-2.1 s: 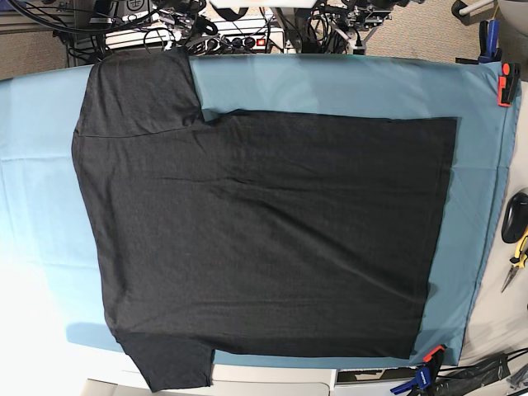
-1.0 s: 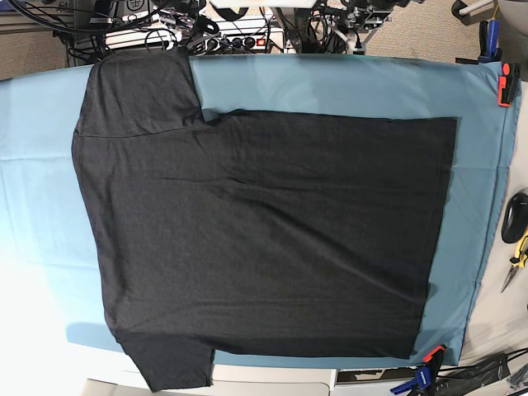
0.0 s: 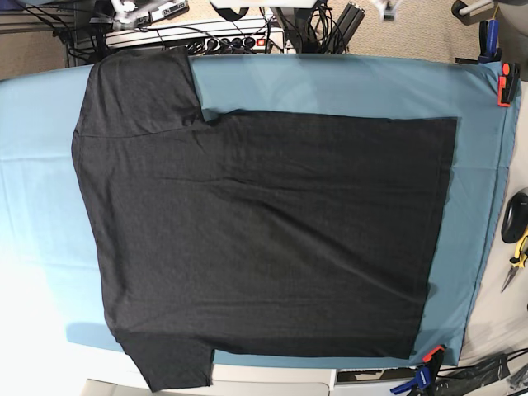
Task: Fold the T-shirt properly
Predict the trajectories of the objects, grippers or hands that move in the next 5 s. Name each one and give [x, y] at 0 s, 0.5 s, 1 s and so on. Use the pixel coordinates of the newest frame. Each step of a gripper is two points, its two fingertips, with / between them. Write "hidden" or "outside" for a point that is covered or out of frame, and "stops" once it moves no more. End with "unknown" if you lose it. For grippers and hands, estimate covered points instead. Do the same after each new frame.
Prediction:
robot's left gripper: outside outside [446, 40]/[445, 39] [445, 59]/[442, 58] [446, 58]/[442, 57] [446, 58]/[443, 56] [448, 59]/[445, 57] [449, 63]/[445, 61] [449, 65]/[445, 63] [467, 78]/[454, 75] [493, 127]/[477, 126]
robot's right gripper: [147, 0]/[147, 0] outside [56, 58]/[56, 58] [56, 94]/[56, 94] [81, 102]/[66, 98] [119, 82]/[108, 76] [87, 95]/[76, 88] [88, 93]/[82, 85] [113, 93]/[107, 87] [118, 85]/[117, 84] [117, 85]/[116, 85]

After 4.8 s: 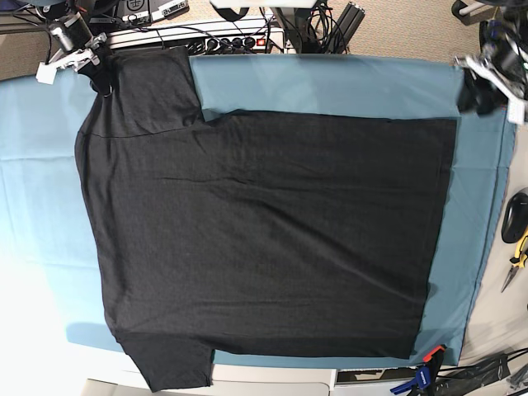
black T-shirt: [255, 224] [255, 224] [255, 224] [255, 224] [255, 224] [255, 224] [256, 221] [256, 208] [257, 196] [257, 181] [254, 174]
robot's left gripper: [482, 114]/[465, 111] [508, 148]/[496, 151] [460, 159]/[450, 162] [456, 144]/[447, 147] [447, 142]/[438, 145] [446, 136]/[446, 136] [447, 135]/[447, 135] [467, 112]/[466, 112] [471, 90]/[470, 90] [459, 57]/[458, 57] [453, 44]/[453, 45]
robot's right gripper: [118, 85]/[118, 84] [116, 85]/[116, 84] [116, 84]/[116, 84] [116, 84]/[116, 84] [116, 85]/[116, 84] [116, 85]/[115, 85] [116, 73]/[115, 73] [118, 51]/[117, 51] [86, 44]/[85, 44] [89, 23]/[88, 23] [76, 17]/[76, 16]

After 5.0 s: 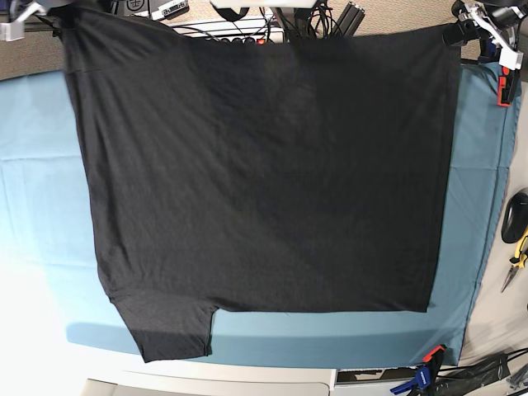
black T-shirt: [254, 174] [252, 172] [253, 191] [256, 209] [259, 210] [259, 210] [259, 212] [260, 218] stops
robot's left gripper: [453, 44]/[453, 45] [452, 48]/[451, 48] [452, 88]/[451, 88] [467, 129]/[466, 128] [469, 140]/[468, 139] [443, 141]/[441, 141] [453, 144]/[452, 143] [460, 155]/[459, 155] [452, 159]/[451, 159] [444, 170]/[443, 170] [447, 171]/[446, 171]
robot's right gripper: [76, 17]/[76, 16] [68, 21]/[67, 21] [66, 58]/[65, 57] [64, 131]/[63, 131] [105, 169]/[104, 169] [117, 181]/[116, 181] [116, 196]/[115, 196] [113, 201]/[112, 202] [115, 205]/[113, 205] [109, 204]/[108, 204] [108, 204]/[107, 204]

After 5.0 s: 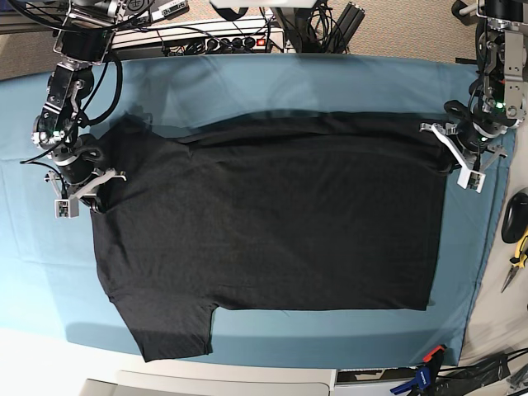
black T-shirt: [261, 219] [259, 219] [259, 219] [259, 219] [259, 219] [259, 219] [259, 219] [259, 219] [258, 217] [255, 194] [253, 178]
robot's left gripper: [447, 171]/[446, 171] [469, 175]/[450, 172] [493, 171]/[475, 171] [487, 168]/[470, 167] [486, 166]/[469, 165] [477, 146]/[465, 151] [465, 144]/[455, 150] [442, 144]/[432, 147] [438, 140]/[437, 140] [429, 110]/[428, 110] [451, 98]/[450, 98]
robot's right gripper: [108, 204]/[107, 204] [106, 202]/[84, 200] [49, 155]/[37, 143] [109, 161]/[98, 150] [111, 159]/[108, 155] [111, 156]/[109, 154] [111, 155]/[109, 154] [111, 155]/[109, 154] [97, 150]/[95, 149] [90, 113]/[88, 112] [79, 97]/[76, 96]

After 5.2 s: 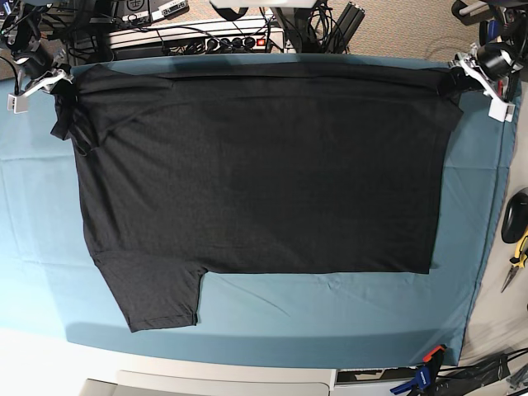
robot's left gripper: [449, 96]/[448, 96] [460, 96]/[447, 96] [471, 108]/[456, 104] [509, 182]/[492, 175] [505, 182]/[488, 175] [503, 169]/[485, 163] [504, 186]/[486, 180] [471, 209]/[455, 205] [437, 269]/[422, 267] [447, 265]/[433, 267] [440, 254]/[426, 256]
robot's right gripper: [78, 97]/[76, 96] [81, 100]/[67, 96] [23, 129]/[9, 122] outside [2, 177]/outside [4, 176]/outside [36, 205]/[18, 202] [97, 237]/[76, 235] [111, 236]/[89, 234] stops

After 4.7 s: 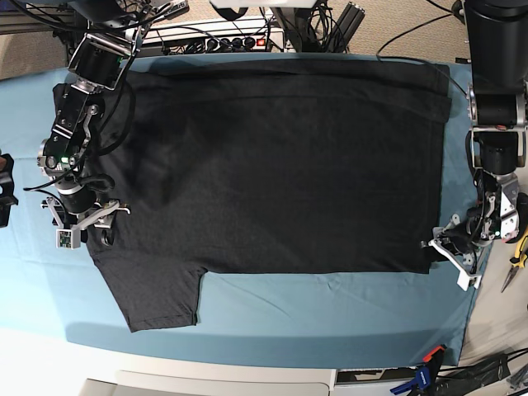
robot's left gripper: [445, 255]/[431, 257] [434, 256]/[421, 257] [416, 261]/[416, 261] stops
robot's right gripper: [115, 235]/[92, 234] [115, 235]/[93, 233] [115, 235]/[93, 233] [106, 267]/[87, 260] [80, 257]/[63, 247] [105, 247]/[88, 239] [106, 260]/[88, 249] [97, 248]/[79, 237] [115, 255]/[99, 244] [109, 246]/[108, 246] [122, 255]/[121, 255]

